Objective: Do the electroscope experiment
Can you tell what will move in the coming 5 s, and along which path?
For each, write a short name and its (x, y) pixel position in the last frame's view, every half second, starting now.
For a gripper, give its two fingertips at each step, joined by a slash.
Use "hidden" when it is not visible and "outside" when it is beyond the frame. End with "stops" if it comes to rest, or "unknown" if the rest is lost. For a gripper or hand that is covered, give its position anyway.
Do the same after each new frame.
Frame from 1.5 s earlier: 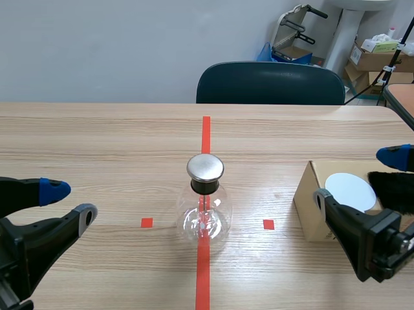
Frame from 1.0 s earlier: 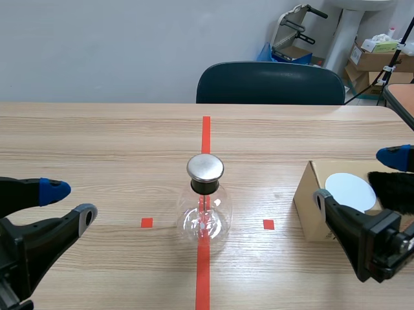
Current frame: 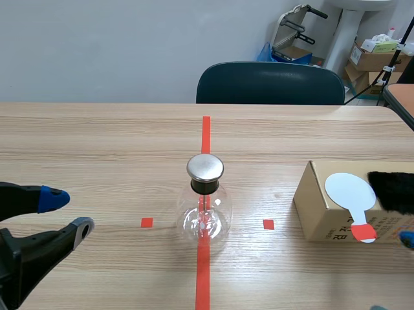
robot's left gripper: (73, 203)/(92, 223) (92, 292)/outside outside (93, 299)/outside (94, 297)/outside (94, 294)/outside (98, 272)/outside (98, 272)/outside (98, 270)/outside stops
robot's right gripper: outside/(405, 249) (367, 274)/(394, 225) (350, 252)/(378, 205) (351, 251)/(379, 204) (363, 235)/(371, 222) (367, 229)/(367, 229) stops

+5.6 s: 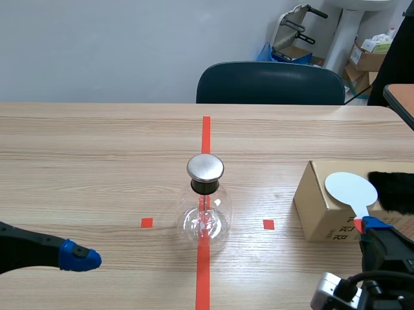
white plastic paddle with red tape: (353, 198) (353, 198) (326, 163) (298, 128) (288, 136) (287, 147) (288, 152) stops
robot's left gripper: (98, 270)/outside (97, 261)/outside (102, 254)/(105, 267) (117, 231)/(117, 231) (146, 236)/(146, 236) (150, 227)/(150, 227) (159, 231)/(159, 231) stops
robot's right gripper: (367, 229)/(367, 229) (366, 229)/(367, 229) (370, 177)/(371, 177) (298, 151)/(299, 151) (290, 165)/(290, 164) (291, 183)/(291, 182) stops

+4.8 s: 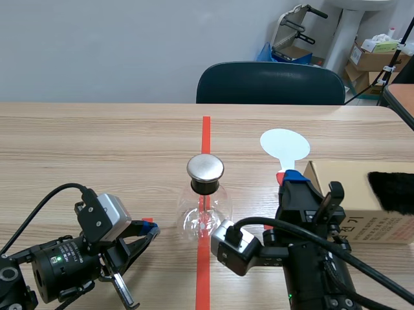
white plastic paddle with red tape: (285, 152) (285, 152) (284, 152) (283, 152) (246, 157) (207, 161) (222, 161) (270, 158) (274, 157) (236, 161) (198, 170)
robot's right gripper: (288, 182)/(289, 182) (289, 182)/(289, 182) (289, 182)/(289, 182) (289, 182)/(289, 182) (248, 187)/(248, 186) (219, 193)/(219, 193) (225, 191)/(225, 190) (284, 184)/(285, 184) (288, 189)/(288, 188) (237, 194)/(237, 194) (212, 204)/(212, 203)

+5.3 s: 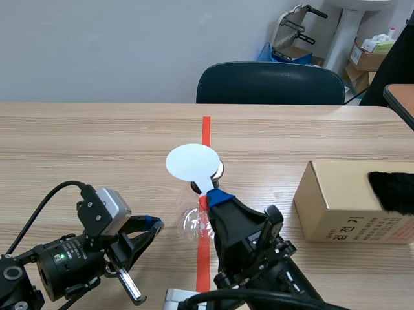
white plastic paddle with red tape: (195, 171) (261, 156) (283, 156) (283, 156) (283, 156) (283, 156) (283, 156) (326, 166) (390, 141) (413, 150) (413, 194)
robot's left gripper: (162, 225)/(162, 225) (162, 225)/(162, 225) (162, 225)/(162, 225) (162, 225)/(162, 225) (162, 225)/(162, 225) (162, 225)/(162, 225) (162, 225)/(162, 225) (151, 229)/(159, 240) (132, 248)/(141, 266) (114, 289)/outside (107, 272)/outside
robot's right gripper: (212, 204)/(212, 203) (267, 188)/(267, 187) (287, 187)/(287, 186) (287, 187)/(287, 186) (287, 187)/(287, 186) (286, 187)/(287, 186) (286, 187)/(286, 186) (314, 207)/(315, 206) outside outside outside

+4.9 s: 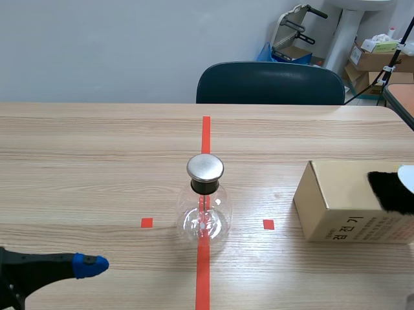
white plastic paddle with red tape: (413, 191) (413, 206) (413, 212) (405, 214) (395, 215) (386, 216) hidden (389, 215) (382, 216) (380, 216) (392, 214)
robot's left gripper: (107, 273)/outside (114, 291)/outside stops
robot's right gripper: outside outside outside (410, 257)/(410, 257) (412, 258)/(412, 257) outside outside outside outside outside (407, 258)/(407, 257)

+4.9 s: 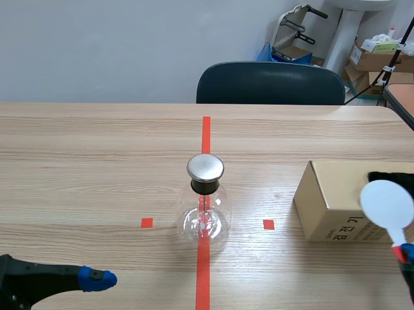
white plastic paddle with red tape: (389, 214) (404, 213) (404, 212) hidden hidden hidden hidden hidden hidden (413, 205) hidden
robot's left gripper: (114, 291)/outside (114, 291)/outside (114, 291)/outside (114, 291)/outside (113, 289)/outside (113, 289)/outside (113, 289)/outside (113, 289)/outside (117, 291)/outside (149, 260)/(153, 271) (150, 235)/(150, 235)
robot's right gripper: (404, 258)/(404, 257) (408, 257)/(409, 256) outside outside outside outside outside outside outside outside outside

